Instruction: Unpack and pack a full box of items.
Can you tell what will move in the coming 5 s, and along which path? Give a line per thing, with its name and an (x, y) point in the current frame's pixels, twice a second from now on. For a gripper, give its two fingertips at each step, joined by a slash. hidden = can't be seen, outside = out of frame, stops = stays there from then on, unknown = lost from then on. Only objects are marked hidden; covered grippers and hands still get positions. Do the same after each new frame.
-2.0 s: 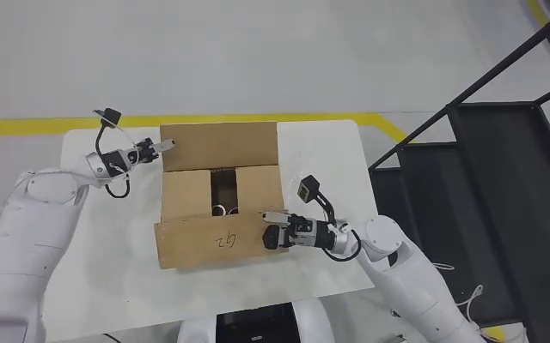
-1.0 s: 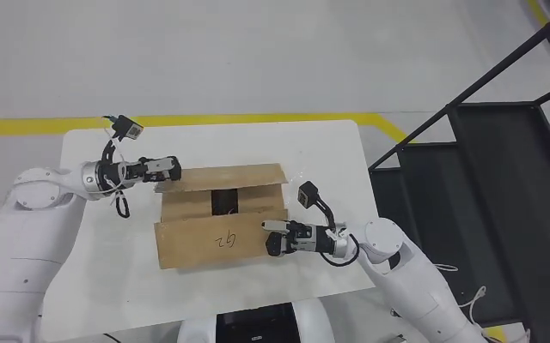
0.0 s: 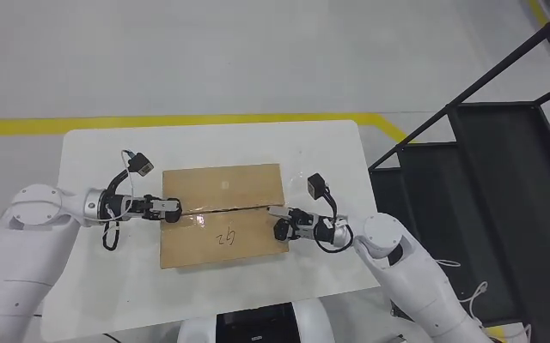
robot's right gripper: (269, 208)/(276, 230) (292, 184)/(293, 204) (312, 216)/(321, 204) (310, 215)/(318, 199) (310, 215)/(318, 199) (310, 215)/(318, 199) (300, 208)/(308, 186) (290, 188)/(300, 159) (306, 181)/(319, 149) (308, 178)/(325, 146) (300, 175)/(320, 144)

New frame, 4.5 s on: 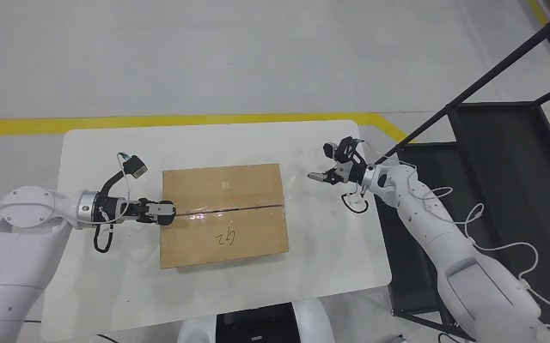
robot's right gripper: (308, 178)/(325, 146) (300, 175)/(320, 144) (297, 173)/(317, 142) (298, 163)/(324, 134) (295, 163)/(320, 137) (296, 159)/(315, 142) (290, 164)/(318, 141) (297, 156)/(304, 149) (306, 147)/(307, 147) (299, 145)/(299, 145) (301, 156)/(302, 156)

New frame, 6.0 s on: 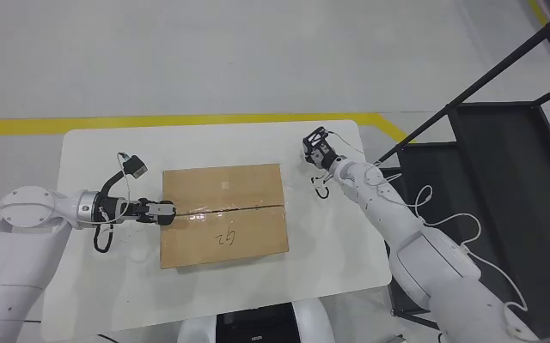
clear tape strip: (295, 178) (295, 178) (295, 178) (295, 178) (296, 176) (297, 169) (293, 163) (289, 157) (279, 154) stops
robot's left gripper: (173, 214)/(172, 209) (173, 214)/(172, 209) (173, 214)/(172, 209) (173, 214)/(172, 209) (173, 214)/(172, 209) (173, 214)/(172, 209) (173, 214)/(172, 209) (177, 213)/(178, 209) (166, 206)/(165, 201) (157, 212)/(156, 207) (157, 210)/(160, 208)
robot's right gripper: (301, 143)/(301, 143) (292, 161)/(318, 139) (293, 160)/(313, 143) (295, 159)/(309, 148) (304, 143)/(304, 143) (307, 130)/(308, 130) (298, 125)/(298, 125) (301, 111)/(301, 111) (280, 95)/(280, 95) (270, 101)/(270, 101) (270, 101)/(270, 101)

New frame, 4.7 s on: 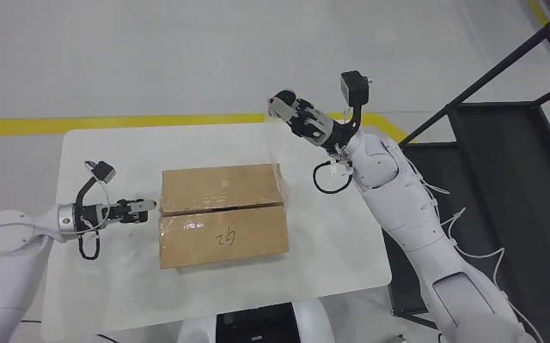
cardboard box: (223, 216) (223, 216) (223, 216) (222, 213) (218, 200) (215, 191) stops
clear tape strip: (275, 154) (275, 154) (275, 154) (273, 153) (262, 143) (247, 140) (231, 147) (222, 153) (214, 159) (208, 166) (205, 171)
robot's left gripper: (152, 209)/(154, 204) (153, 206)/(157, 209) (160, 212)/(146, 214) (172, 212)/(168, 214) (170, 213)/(170, 216) (173, 213)/(173, 216) (174, 212)/(174, 215) (166, 212)/(166, 214) (164, 213)/(164, 214) (162, 214)/(161, 214) (158, 214)/(157, 216)
robot's right gripper: (270, 101)/(270, 101) (270, 101)/(270, 101) (270, 101)/(270, 101) (270, 101)/(270, 101) (267, 99)/(267, 99) (228, 119)/(228, 119) (205, 128)/(205, 128) (191, 138)/(191, 138) (168, 152)/(168, 152) (166, 174)/(166, 174) (151, 176)/(151, 176)

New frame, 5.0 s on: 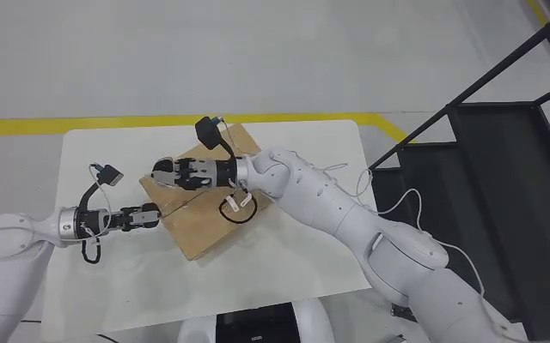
clear tape strip: (205, 171) (205, 170) (205, 173) (205, 181) (205, 177) (206, 174) (209, 171) (211, 170) (214, 172) (216, 173) (222, 172)
robot's left gripper: (158, 214)/(157, 216) (156, 211)/(153, 213) (146, 203)/(122, 204) (137, 201)/(109, 200) (133, 203)/(106, 200) (139, 205)/(113, 202) (141, 204)/(117, 200) (134, 199)/(109, 199) (128, 198)/(103, 197) (141, 202)/(131, 197) (147, 185)/(137, 175)
robot's right gripper: (151, 176)/(151, 176) (152, 172)/(152, 172) (152, 181)/(152, 180) (157, 207)/(154, 170) (162, 212)/(151, 154) (153, 214)/(129, 146) (141, 209)/(115, 138) (176, 181)/(163, 119) (215, 200)/(190, 147) (192, 203)/(169, 145) (200, 186)/(181, 125)

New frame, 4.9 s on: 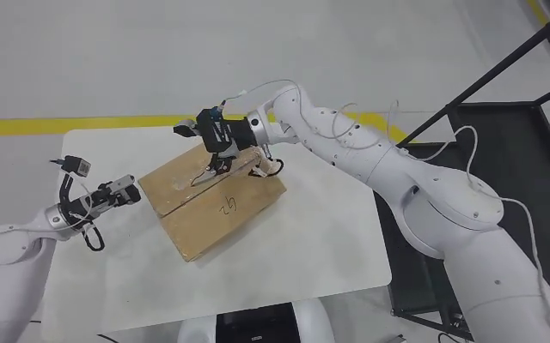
cardboard box: (212, 191) (242, 192) (264, 192) (264, 192) (264, 192) (264, 192) (264, 192) (264, 192) (263, 192) (257, 194) (254, 195)
clear tape strip: (216, 172) (246, 172) (270, 174) (272, 174) (271, 174) (271, 174) (271, 174) (270, 174) (267, 174) (257, 175) (251, 180)
robot's left gripper: (141, 188)/(130, 178) (179, 183)/(171, 174) (191, 175)/(180, 166) (145, 192)/(123, 183) stops
robot's right gripper: (196, 190)/(176, 128) (214, 185)/(198, 125) (234, 194)/(218, 138) (260, 202)/(245, 146) (244, 200)/(241, 144) (242, 206)/(237, 150) (232, 207)/(229, 155) (232, 190)/(231, 168) (213, 176)/(213, 175) (192, 182)/(192, 182) (188, 192)/(188, 192)

